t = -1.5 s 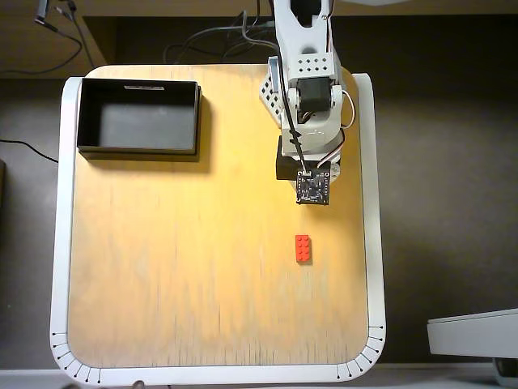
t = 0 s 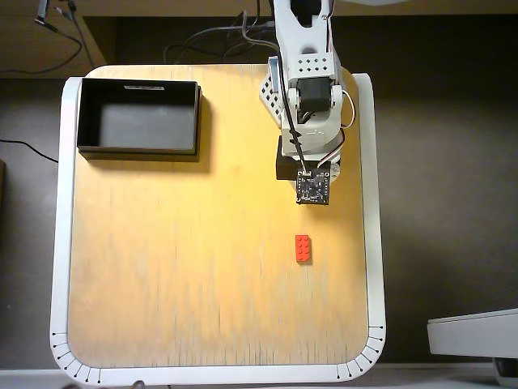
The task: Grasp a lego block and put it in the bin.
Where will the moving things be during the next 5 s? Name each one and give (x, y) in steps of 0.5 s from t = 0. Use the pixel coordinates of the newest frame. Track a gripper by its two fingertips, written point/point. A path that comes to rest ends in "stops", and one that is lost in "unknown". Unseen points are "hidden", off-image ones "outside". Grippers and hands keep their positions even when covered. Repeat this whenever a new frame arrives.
gripper: (352, 270)/(351, 270) (352, 270)/(351, 270) (352, 270)/(351, 270) (351, 270)/(351, 270) (338, 276)/(338, 276) (310, 319)/(309, 318) (294, 347)/(292, 342) (312, 370)/(308, 363) (325, 377)/(320, 369) (332, 382)/(325, 373) (335, 383)/(328, 373)

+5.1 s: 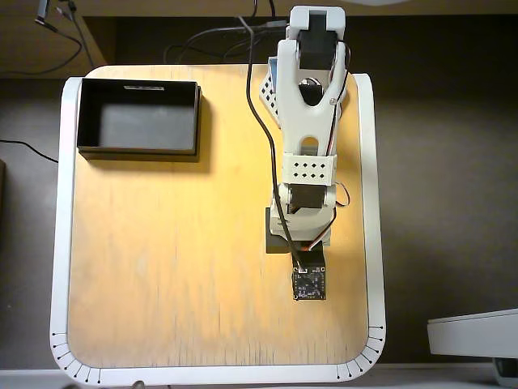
red lego block: hidden hidden hidden (195, 230) (168, 184) (141, 142) (134, 105) (132, 92) (130, 106) (136, 126) (136, 135)
gripper: (335, 383)/(328, 373) (335, 382)/(331, 377) (310, 383)/(307, 379) (181, 332)/(179, 330) (68, 236)/(70, 235) (8, 170)/(12, 170) outside outside outside outside outside

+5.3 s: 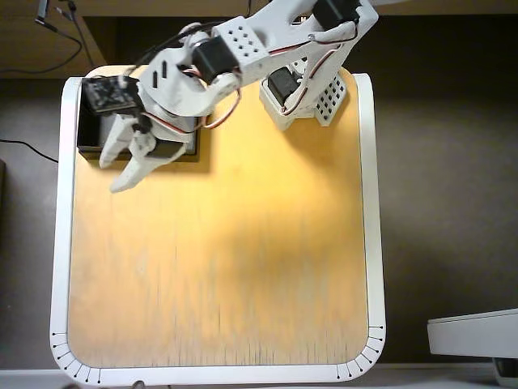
gripper: (21, 194)/(21, 193) (174, 219)/(173, 219) (337, 173)/(336, 174) (356, 238)/(356, 238) (358, 258)/(357, 259) (354, 266)/(354, 267) (359, 268)/(359, 268) stops

